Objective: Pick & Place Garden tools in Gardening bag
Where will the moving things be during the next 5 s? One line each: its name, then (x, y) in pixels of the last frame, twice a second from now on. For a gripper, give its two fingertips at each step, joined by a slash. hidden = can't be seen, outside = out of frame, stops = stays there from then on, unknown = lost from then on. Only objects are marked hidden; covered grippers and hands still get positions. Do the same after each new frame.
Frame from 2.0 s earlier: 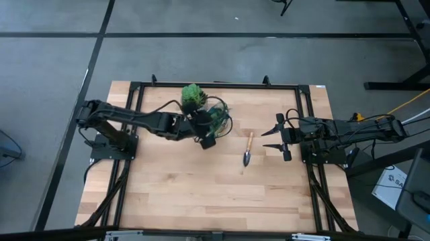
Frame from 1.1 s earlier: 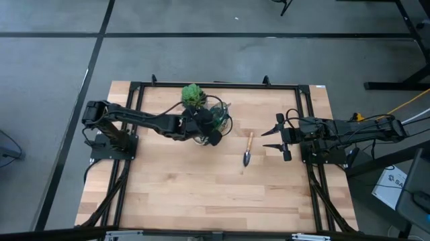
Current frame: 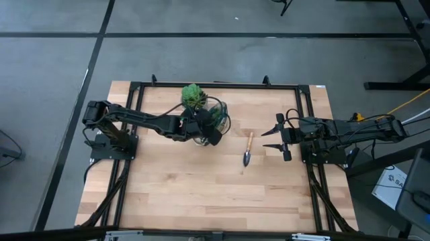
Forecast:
robot's left gripper: (211, 119)/(215, 122) (216, 122)/(220, 127) (227, 127)/(230, 133) (235, 135)/(236, 141) (222, 137)/(222, 145) (213, 134)/(215, 141) (213, 131)/(216, 138) (213, 132)/(216, 138) stops
robot's right gripper: (263, 145)/(261, 136) (263, 145)/(261, 136) (263, 145)/(261, 136) (263, 145)/(261, 136) (263, 145)/(261, 136) (263, 146)/(261, 137) (258, 146)/(257, 137) (252, 146)/(249, 139) (250, 148)/(247, 141) (251, 152)/(247, 144) (249, 149)/(244, 143)

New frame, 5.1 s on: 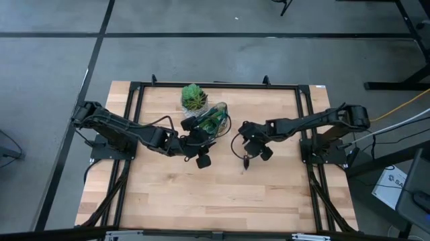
wooden-handled trowel: (248, 153) (247, 152) (243, 151) (240, 143) (232, 125) (227, 126) (223, 127) (220, 127) stops
robot's left gripper: (213, 135)/(215, 142) (212, 135)/(215, 142) (211, 135)/(213, 142) (208, 141)/(210, 148) (213, 132)/(217, 138) (216, 123)/(220, 128) (217, 122)/(220, 126) (219, 125)/(219, 125) (210, 125)/(210, 125) stops
robot's right gripper: (249, 150)/(243, 143) (250, 153)/(245, 148) (246, 154)/(245, 151) (243, 148)/(243, 146) (236, 123)/(237, 121) (230, 126)/(230, 124) (230, 127)/(230, 124) (229, 130)/(230, 125) (245, 132)/(245, 125) (259, 156)/(258, 149) (268, 173)/(264, 166)

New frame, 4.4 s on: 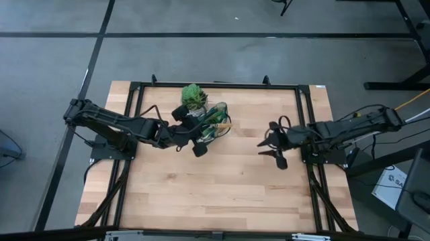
wooden-handled trowel: (218, 127) (217, 127) (217, 127) (213, 124) (210, 119) (208, 119) (208, 124) stops
robot's left gripper: (209, 124)/(209, 124) (209, 125)/(209, 125) (208, 126)/(208, 126) (207, 122)/(207, 122) (202, 114)/(202, 114) (198, 114)/(198, 114) (201, 120)/(201, 120) (200, 118)/(202, 123) (200, 117)/(202, 122) (208, 123)/(209, 129) (195, 131)/(195, 137)
robot's right gripper: (258, 152)/(257, 146) (267, 172)/(263, 165) stops

